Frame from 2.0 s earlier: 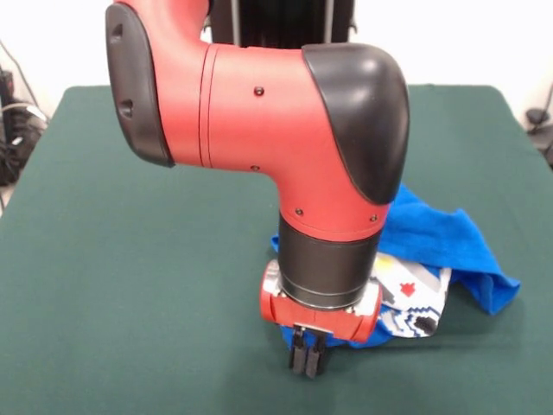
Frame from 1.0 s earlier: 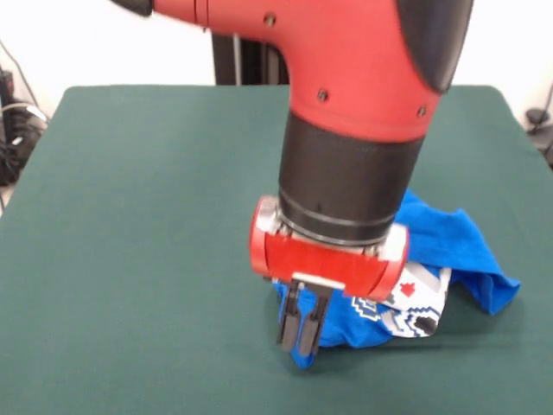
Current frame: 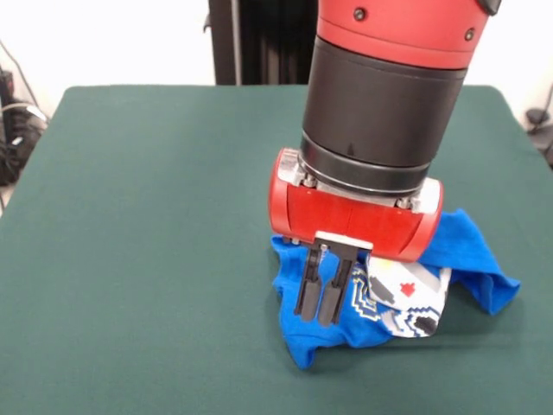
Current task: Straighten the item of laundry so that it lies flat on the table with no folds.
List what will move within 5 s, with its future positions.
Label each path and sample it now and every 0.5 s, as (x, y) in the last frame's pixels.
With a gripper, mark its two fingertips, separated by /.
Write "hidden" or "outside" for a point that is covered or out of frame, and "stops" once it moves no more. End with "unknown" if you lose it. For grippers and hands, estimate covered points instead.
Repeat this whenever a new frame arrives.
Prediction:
gripper: (315, 320)/(315, 320) (314, 332)/(314, 332) (312, 342)/(312, 342) (329, 357)/(295, 349) (334, 366)/(281, 353) (332, 362)/(280, 349) (324, 347)/(277, 336) (300, 334)/(257, 324) (302, 332)/(261, 322) (323, 319)/(284, 311) (327, 315)/(289, 307)

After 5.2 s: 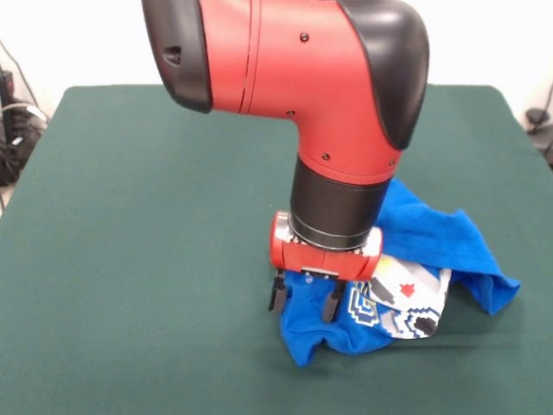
blue printed T-shirt: (387, 274) (388, 275) (388, 276) (390, 272) (392, 266) (389, 266) (393, 266) (391, 264) (369, 252) (295, 210) (340, 148)
gripper: (323, 318)/(285, 311) (302, 324)/(302, 324) (305, 330)/(305, 330) (304, 310)/(304, 310) (333, 248)/(333, 248) (361, 220)/(361, 220) (373, 220)/(373, 220) (371, 218)/(371, 218) (347, 172)/(347, 172) (324, 46)/(324, 46) outside

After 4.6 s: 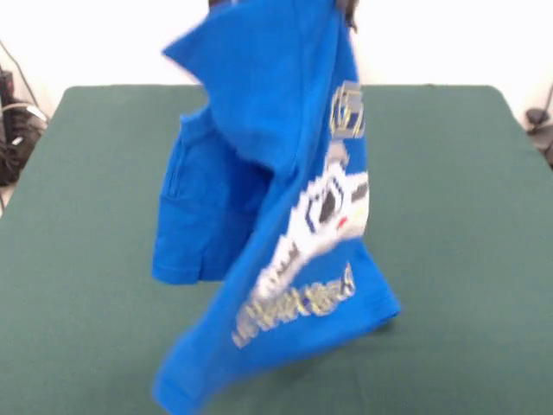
blue printed T-shirt: (272, 195) (357, 136) (378, 120) (367, 141) (347, 177) (353, 220) (342, 248) (310, 277) (208, 314) (195, 356) (203, 376)
gripper: outside outside outside outside outside (393, 48)/(393, 48) (384, 119)/(384, 119) (261, 165)/(261, 165) (70, 202)/(70, 202) (2, 225)/outside (25, 229)/outside

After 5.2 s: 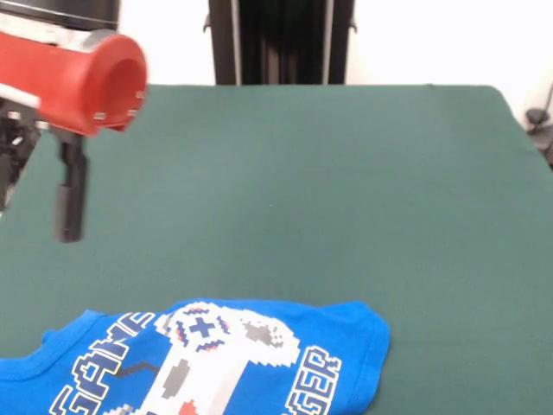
gripper: (59, 233)/(7, 210) (183, 248)/(126, 227) (254, 291)/(201, 272) (264, 307)/(214, 289) (267, 308)/(218, 291) (268, 310)/(219, 293) (269, 320)/(223, 303) (276, 333)/(235, 318) (282, 340)/(244, 326) (287, 342)/(249, 328) (283, 347)/(261, 339)

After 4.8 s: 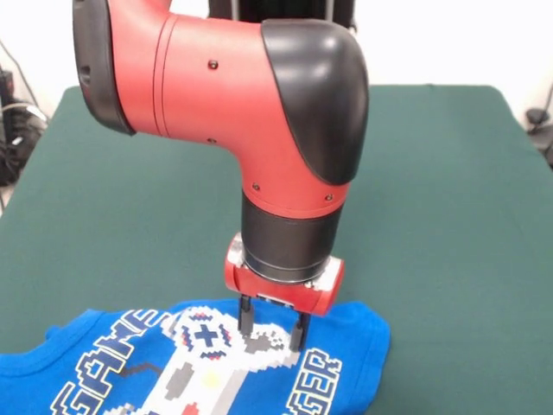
blue printed T-shirt: (205, 377) (204, 379) (203, 378) (207, 365) (269, 335) (316, 270) (347, 182) (361, 126) (357, 103) (335, 103) (275, 140)
gripper: (289, 347)/(255, 335) (271, 347)/(271, 347) (273, 344)/(273, 344) (288, 307)/(288, 307) (299, 242)/(299, 242) (342, 137)/(342, 137) (375, 33)/(375, 33) outside outside outside (275, 24)/(275, 24)

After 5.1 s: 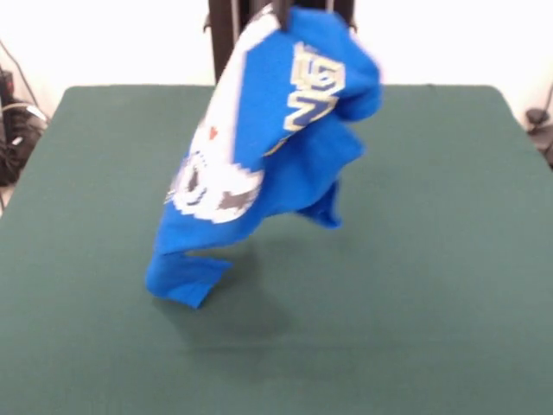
blue printed T-shirt: (261, 149) (231, 254) (225, 275) stops
gripper: (266, 29)/(266, 29) (230, 81)/(195, 71) (234, 98)/(198, 86) (266, 140)/(226, 128) (276, 204)/(235, 190) (299, 232)/(259, 218) (348, 235)/(306, 223) (361, 238)/(318, 227) (339, 268)/(298, 256) (328, 302)/(290, 290) (328, 305)/(292, 294)

